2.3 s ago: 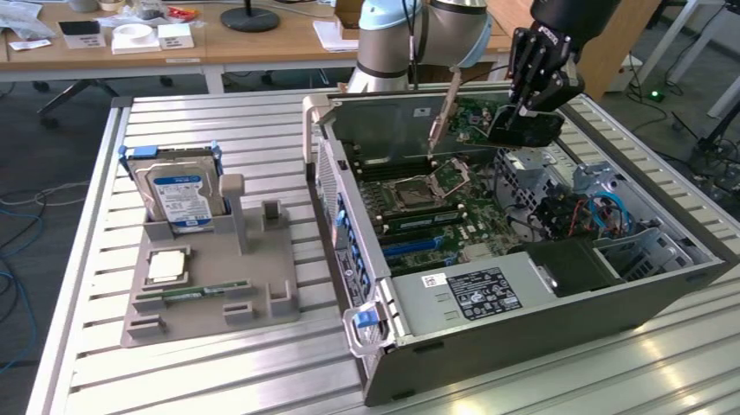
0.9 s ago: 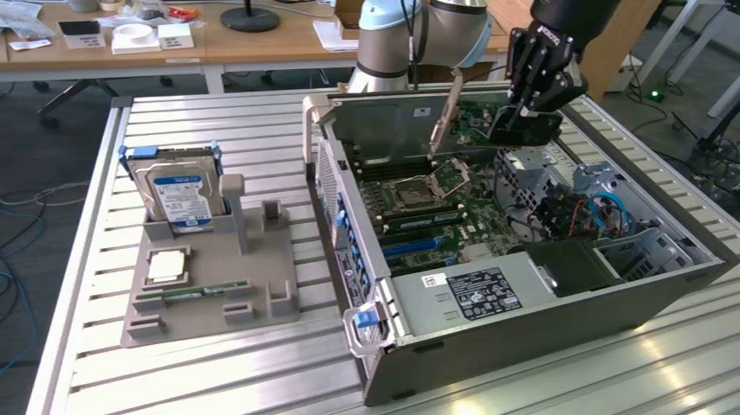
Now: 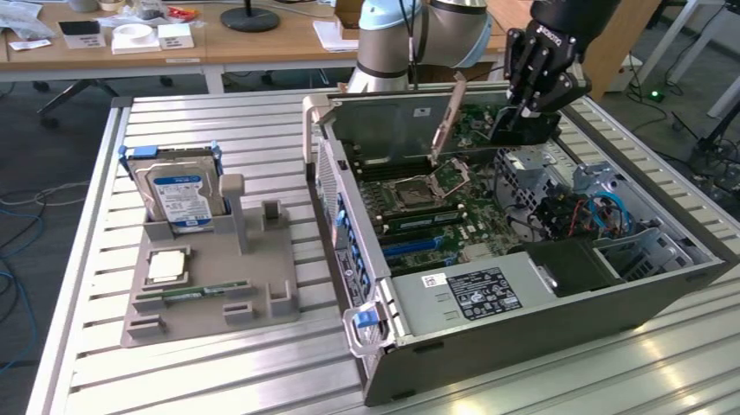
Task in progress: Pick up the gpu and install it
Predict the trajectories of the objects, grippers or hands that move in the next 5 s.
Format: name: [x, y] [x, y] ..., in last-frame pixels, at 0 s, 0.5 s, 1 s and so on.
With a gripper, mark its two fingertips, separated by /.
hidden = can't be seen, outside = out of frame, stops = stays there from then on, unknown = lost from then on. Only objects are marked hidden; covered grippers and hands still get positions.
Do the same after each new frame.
graphics card: [496, 124] [496, 126] [496, 127] [496, 129] [496, 130] [495, 132] [494, 134] [492, 136] [491, 138] stops
gripper: [507, 122]/[514, 130] [507, 122]/[514, 130] [507, 122]/[514, 130] [508, 123]/[515, 131] [507, 125]/[514, 133] [503, 128]/[510, 136] [502, 129]/[509, 137] [502, 130]/[508, 138] stops

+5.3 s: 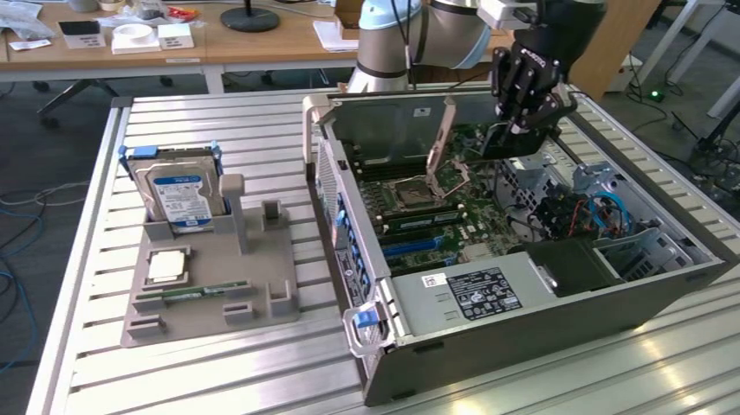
graphics card: [488, 142] [487, 143] [486, 144] [484, 148] [482, 152] [481, 153] [479, 154] [472, 155] [464, 156] stops
gripper: [498, 136]/[505, 144] [497, 138]/[503, 146] [497, 139]/[503, 147] [495, 143]/[501, 151] [493, 146]/[499, 154] [492, 147]/[498, 156] [489, 148]/[495, 156] [477, 150]/[483, 158] stops

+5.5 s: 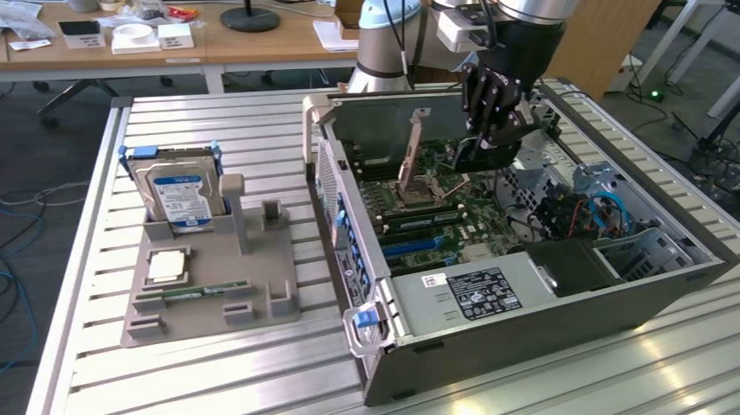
graphics card: [458, 157] [454, 157] [452, 157] [451, 158] [450, 159] [449, 160] [448, 165] [447, 170] [445, 175] [444, 179] [442, 182]
gripper: [469, 151]/[475, 159] [466, 151]/[471, 159] [465, 151]/[470, 160] [464, 152]/[469, 160] [464, 153]/[470, 161] [464, 154]/[469, 163] [463, 158]/[468, 166] [460, 163]/[465, 171] [458, 168]/[463, 176] [456, 172]/[461, 181] [454, 175]/[459, 184]

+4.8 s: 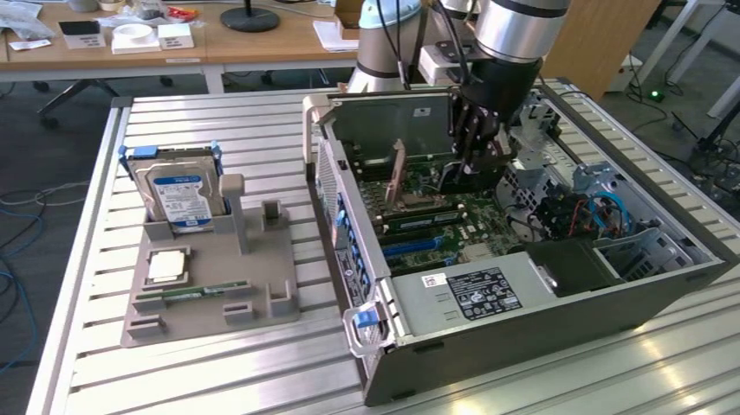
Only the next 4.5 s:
graphics card: [443, 181] [441, 184] [440, 186] [440, 187] [440, 188] [439, 191] [438, 194] [437, 198] [436, 201] [434, 205]
gripper: [455, 174]/[460, 183] [454, 177]/[458, 185] [453, 179]/[457, 187] [452, 179]/[457, 188] [452, 179]/[457, 188] [451, 182]/[456, 191] [450, 187]/[454, 195] [449, 190]/[453, 198] [448, 194]/[453, 202] [446, 196]/[450, 205]

